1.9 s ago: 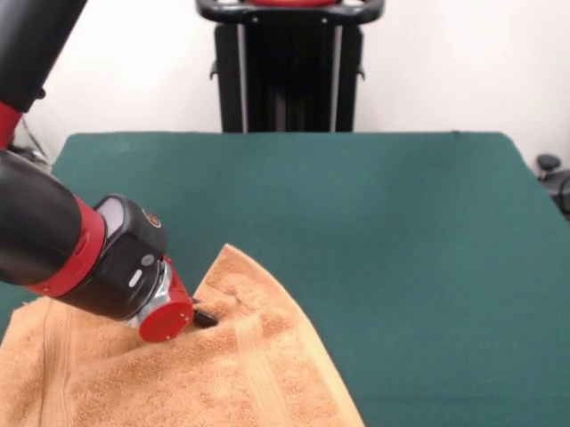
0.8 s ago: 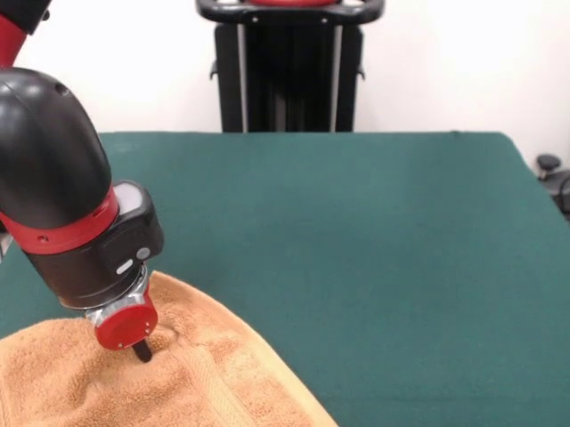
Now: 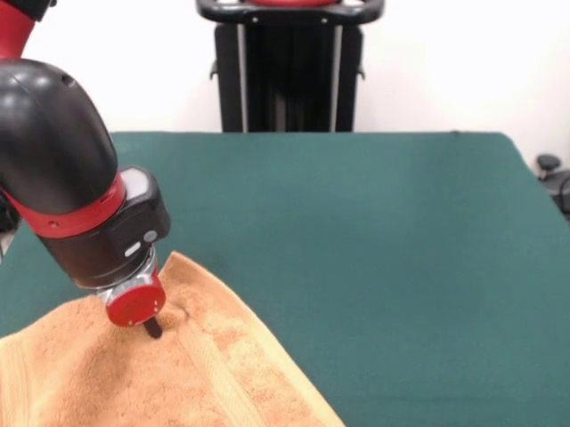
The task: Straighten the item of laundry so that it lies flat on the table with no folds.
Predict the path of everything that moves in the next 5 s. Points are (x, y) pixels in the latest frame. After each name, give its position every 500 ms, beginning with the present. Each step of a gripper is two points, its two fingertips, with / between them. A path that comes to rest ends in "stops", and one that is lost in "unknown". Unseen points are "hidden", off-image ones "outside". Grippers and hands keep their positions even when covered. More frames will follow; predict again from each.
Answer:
orange towel: (142, 377) (147, 366) (153, 357) (163, 347) (178, 337) (198, 327) (216, 320) (227, 319) stops
gripper: (147, 335)/(147, 334) (158, 313)/(158, 313) (170, 297)/(169, 297) (191, 280)/(191, 280) (209, 271)/(209, 271) (235, 259)/(234, 259) (264, 250)/(264, 249) (287, 250)/(287, 249) (302, 258)/(289, 237) (308, 259)/(294, 238) (291, 252)/(278, 230)

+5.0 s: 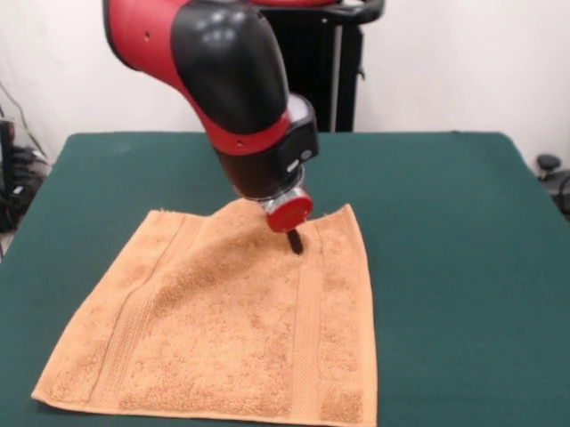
orange towel: (230, 318) (230, 318) (230, 318) (230, 318) (230, 318) (230, 318) (230, 318) (213, 329) (179, 347) (164, 354) (163, 355)
gripper: (291, 252)/(278, 230) (280, 228)/(265, 205) (223, 227)/(206, 202) (80, 290)/(66, 261) (12, 345)/(3, 313) (43, 371)/(31, 340) (50, 379)/(37, 346) (25, 413)/(12, 379) outside outside outside

